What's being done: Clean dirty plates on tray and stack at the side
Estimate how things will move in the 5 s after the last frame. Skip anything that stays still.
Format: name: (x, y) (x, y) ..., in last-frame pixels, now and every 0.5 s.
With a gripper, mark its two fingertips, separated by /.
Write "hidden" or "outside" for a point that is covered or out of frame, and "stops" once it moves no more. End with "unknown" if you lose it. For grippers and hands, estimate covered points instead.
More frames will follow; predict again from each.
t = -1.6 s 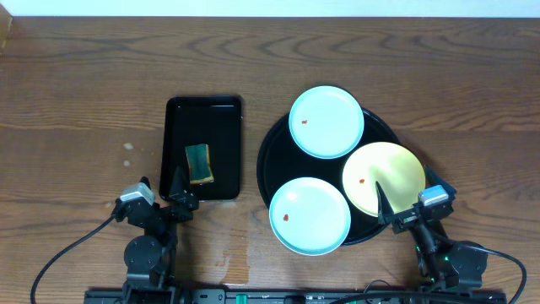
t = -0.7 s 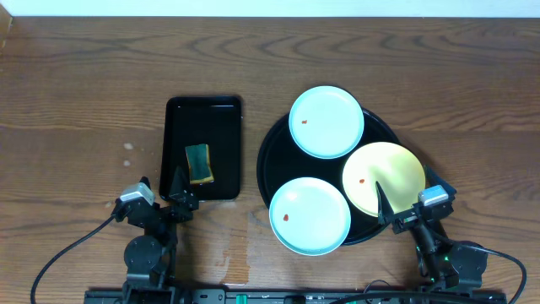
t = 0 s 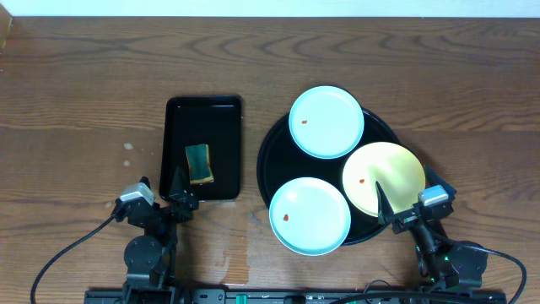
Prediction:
robot's left gripper: (150, 170)/(184, 164) (150, 170)/(184, 164) (150, 170)/(184, 164) (150, 170)/(184, 164) (146, 164)/(181, 160) (152, 160)/(188, 157) (154, 124)/(195, 121) (177, 136)/(213, 127) (198, 149)/(221, 143) (204, 157)/(214, 155) (212, 145)/(213, 145)
robot's right gripper: (378, 183)/(423, 168) (378, 183)/(423, 168) (378, 183)/(423, 168) (378, 183)/(423, 168) (379, 181)/(424, 166) (382, 179)/(429, 161) (385, 131)/(427, 117) (369, 108)/(398, 105) (361, 120)/(388, 118) (367, 119)/(393, 119) (367, 118)/(394, 119)

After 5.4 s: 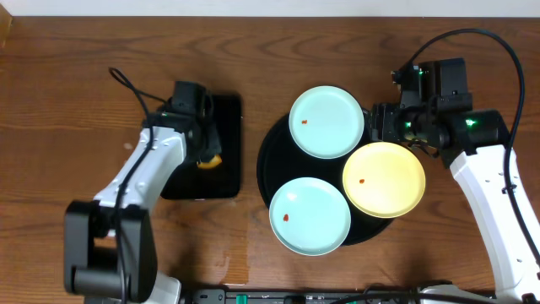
green and yellow sponge: (208, 151) (211, 165) (212, 166) (212, 164) (213, 155) (213, 153) (210, 158) (210, 160) (213, 160) stops
robot's left gripper: (214, 138)/(216, 138) (216, 157)/(226, 155) (205, 141)/(226, 137) (218, 153)/(220, 152) (210, 133)/(224, 130) (216, 149)/(226, 147) (209, 151)/(226, 148) (211, 144)/(228, 141) (218, 148)/(222, 148) (213, 139)/(226, 137) (223, 148)/(225, 147)

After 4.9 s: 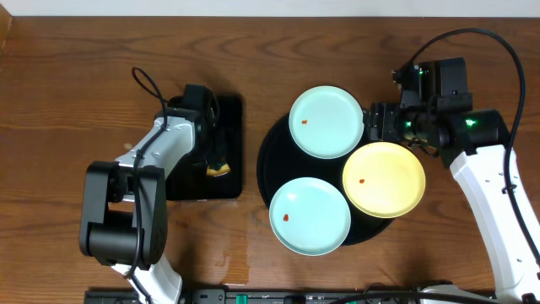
green and yellow sponge: (216, 159) (214, 155) (213, 158) (211, 161) (248, 113) (289, 93) (322, 117) (314, 114) (305, 109) (281, 110) (236, 118)
pale green plate: (327, 122) (327, 122) (327, 122) (327, 122) (327, 122) (326, 122) (326, 124) (325, 126) (324, 127) (330, 125) (345, 118)
robot's left gripper: (223, 148)/(225, 147) (220, 139)/(222, 139) (218, 145)/(220, 145) (217, 147)/(218, 147) (244, 88)/(246, 88) (307, 86)/(309, 86) (338, 109)/(339, 109) (320, 112)/(321, 112) (301, 106)/(303, 107) (283, 100)/(284, 100) (265, 113)/(267, 113)
robot's right gripper: (366, 118)/(395, 119) (366, 112)/(397, 114) (364, 116)/(395, 118) (362, 114)/(378, 113) (359, 125)/(371, 125) (360, 123)/(360, 123) (360, 124)/(360, 124) (359, 126)/(359, 126) (357, 128)/(357, 128) (364, 129)/(364, 129) (386, 110)/(386, 110)

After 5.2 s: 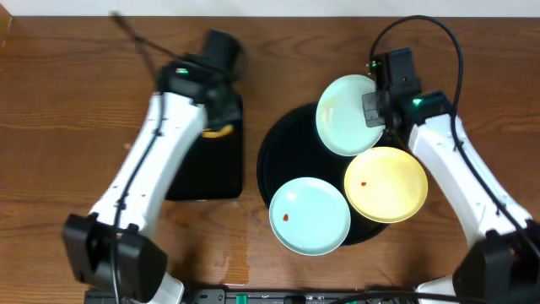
green and yellow sponge: (218, 121) (194, 152) (201, 152) stops
pale green plate: (351, 115) (348, 118) (341, 118) stops
robot's left gripper: (222, 104)/(224, 104) (197, 137)/(199, 137) (205, 136)/(207, 135) stops
robot's right gripper: (386, 101)/(386, 101) (372, 97)/(372, 97) (357, 99)/(357, 99) (357, 99)/(357, 99) (357, 99)/(357, 99) (360, 98)/(360, 98) (362, 97)/(362, 97) (362, 97)/(362, 97) (362, 97)/(362, 97) (359, 98)/(359, 98) (356, 98)/(356, 98)

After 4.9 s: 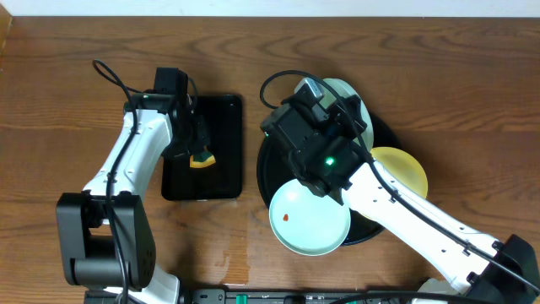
green and yellow sponge: (201, 152) (201, 152) (201, 152) (204, 152) (222, 151) (236, 152) (231, 157) (218, 161) (214, 164) (214, 165) (212, 158)
pale green plate: (339, 117) (369, 112) (443, 117) (470, 145) stops
robot's left gripper: (205, 136)/(207, 135) (205, 136)/(207, 135) (205, 136)/(207, 135) (205, 136)/(207, 135) (216, 137)/(218, 136) (259, 140)/(260, 141) (215, 125)/(217, 125) (221, 147)/(223, 147) (220, 143)/(222, 143) (219, 151)/(221, 150) (218, 143)/(219, 142)
robot's right gripper: (357, 98)/(357, 98) (389, 97)/(389, 97) (501, 120)/(501, 120) (501, 148)/(509, 157) (451, 122)/(466, 135) (405, 137)/(426, 145) (408, 143)/(430, 150) (409, 143)/(431, 150) (420, 158)/(443, 167) (400, 188)/(415, 194) (407, 168)/(407, 168)

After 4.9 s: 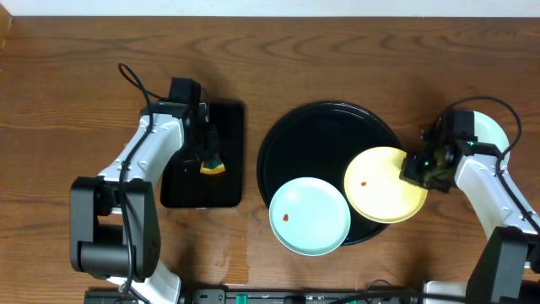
yellow plate: (386, 185) (386, 185) (386, 185) (381, 186) (375, 164) (354, 152) (343, 150) (340, 149) (343, 149) (347, 147) (348, 147)
light blue plate: (310, 216) (310, 216) (310, 216) (310, 216) (306, 214) (305, 214) (305, 214) (305, 214) (302, 212) (298, 210) (297, 209)
robot's right gripper: (407, 177)/(407, 177) (394, 173)/(409, 178) (399, 180)/(416, 186) (409, 203)/(418, 207) (412, 177)/(412, 177) (389, 153)/(389, 153) (380, 149)/(383, 149) (374, 147)/(380, 146) (375, 147)/(375, 147) (385, 152)/(385, 152) (383, 156)/(383, 156)

